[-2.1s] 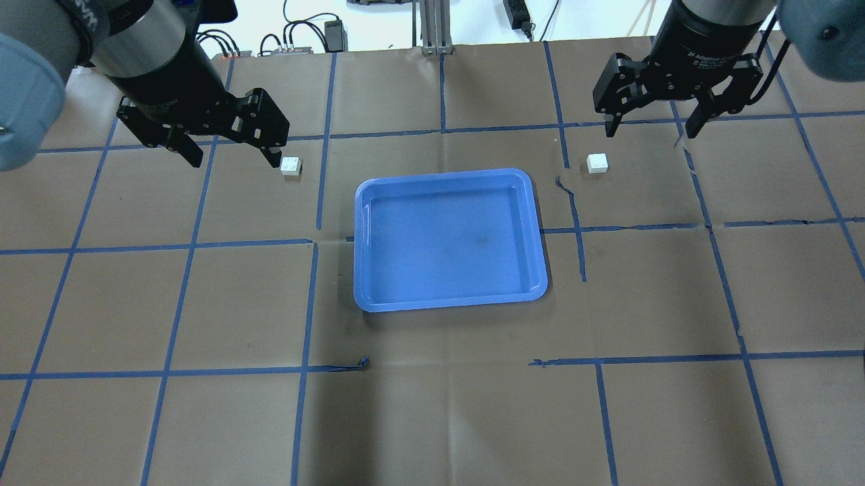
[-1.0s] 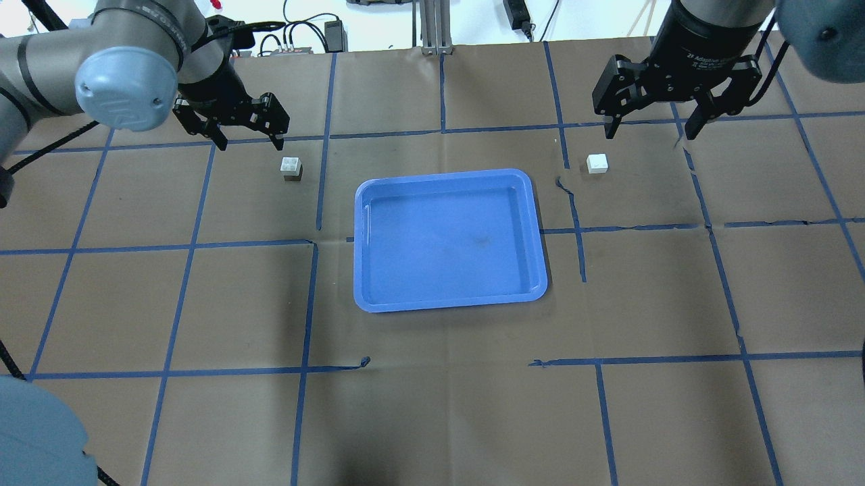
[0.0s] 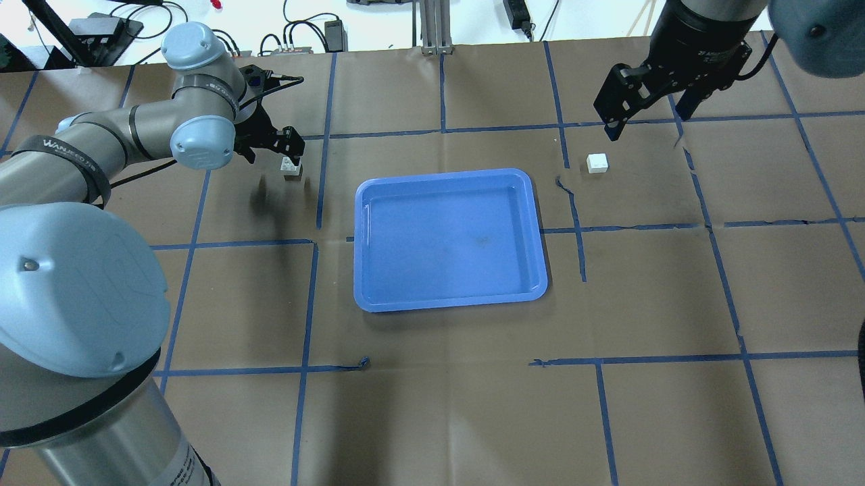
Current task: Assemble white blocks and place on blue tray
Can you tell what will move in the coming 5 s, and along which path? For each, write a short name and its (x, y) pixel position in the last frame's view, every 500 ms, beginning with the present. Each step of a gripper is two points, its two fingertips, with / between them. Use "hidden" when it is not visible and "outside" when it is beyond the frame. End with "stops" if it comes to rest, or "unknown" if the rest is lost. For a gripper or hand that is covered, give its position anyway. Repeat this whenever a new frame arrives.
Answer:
white block: (291, 167) (288, 167) (283, 166) (324, 182) (368, 200) (406, 217) (423, 234) (436, 246) stops
robot's left gripper: (258, 159)/(297, 161) (267, 163)/(299, 164) (277, 165)/(292, 166) (288, 157)/(303, 161) (350, 167)/(361, 179) (406, 212)/(409, 227) (426, 231)/(427, 247) (438, 238)/(439, 253) (441, 234)/(443, 257) (436, 216)/(441, 258) (394, 205)/(405, 252)
robot's right gripper: (613, 135)/(673, 111) (620, 127)/(654, 85) (655, 102)/(655, 53) (665, 88)/(652, 44) (648, 115)/(635, 76) (632, 149)/(622, 112) (621, 169)/(612, 131) (616, 171)/(606, 132) (614, 174)/(605, 136) (612, 177)/(603, 139) (607, 176)/(599, 144)

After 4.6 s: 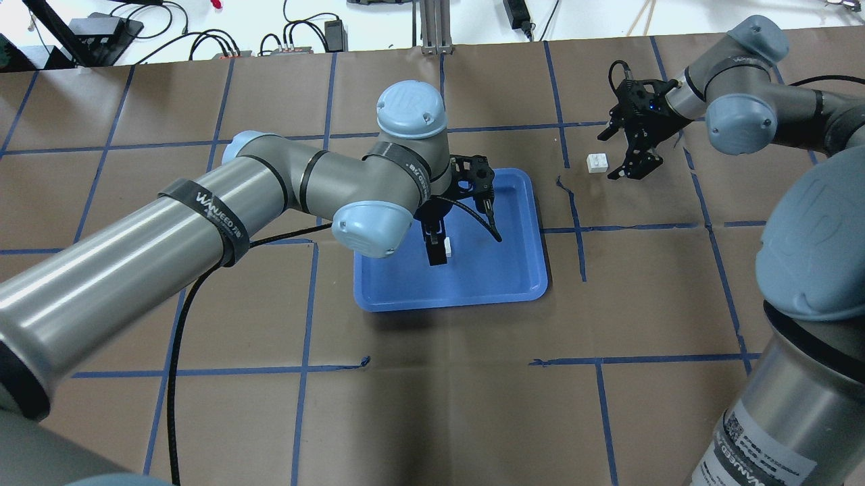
white block: (597, 163) (597, 163) (597, 163) (599, 159) (603, 144) (600, 136) (561, 153) (495, 177) (469, 210) (467, 227) (463, 239)
robot's left gripper: (432, 214)/(438, 257) (376, 199)/(389, 247) (297, 183)/(335, 222) (252, 171)/(311, 189) (229, 168)/(295, 172) (227, 168)/(294, 168) (223, 167)/(290, 167) (207, 171)/(277, 170) (195, 173)/(266, 172) stops
robot's right gripper: (611, 177)/(602, 141) (606, 176)/(599, 144) (603, 175)/(597, 150) (601, 168)/(598, 154) (604, 155)/(601, 140) (610, 139)/(607, 123) (566, 160)/(565, 144) (494, 186)/(495, 169) (470, 219)/(471, 201) (471, 236)/(471, 218) (466, 247)/(467, 230)

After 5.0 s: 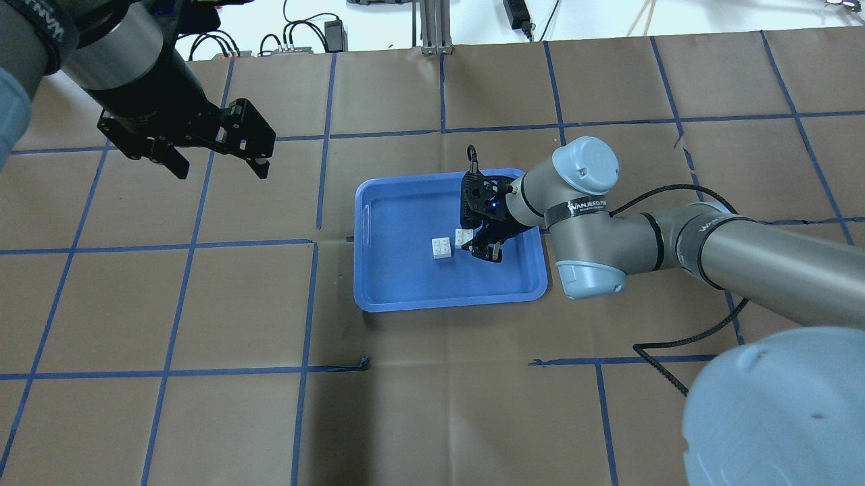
robot's right gripper: (467, 247)/(467, 230) (462, 248)/(463, 231) (457, 251)/(459, 234) (456, 253)/(457, 236) (453, 255)/(454, 238) stops

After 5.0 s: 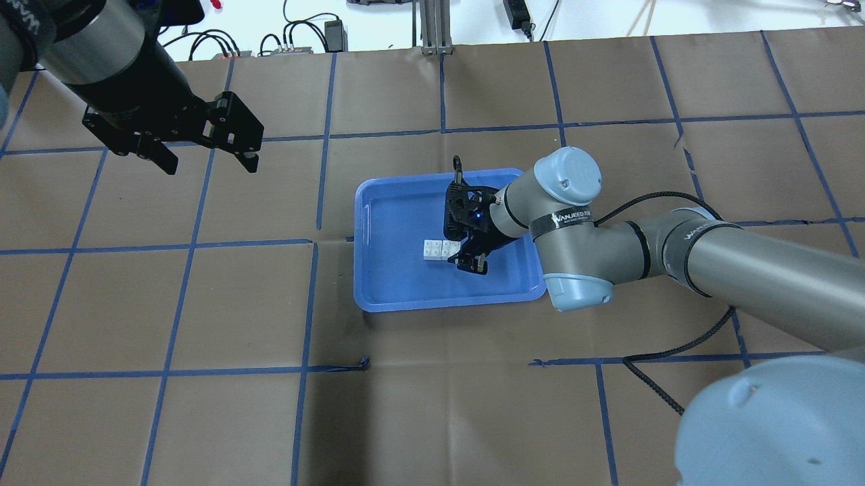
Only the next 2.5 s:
robot's right gripper: (453, 261)/(454, 240) (453, 260)/(457, 226) (465, 244)/(476, 201) (510, 204)/(541, 167) (576, 142)/(633, 123) (612, 112)/(685, 107)

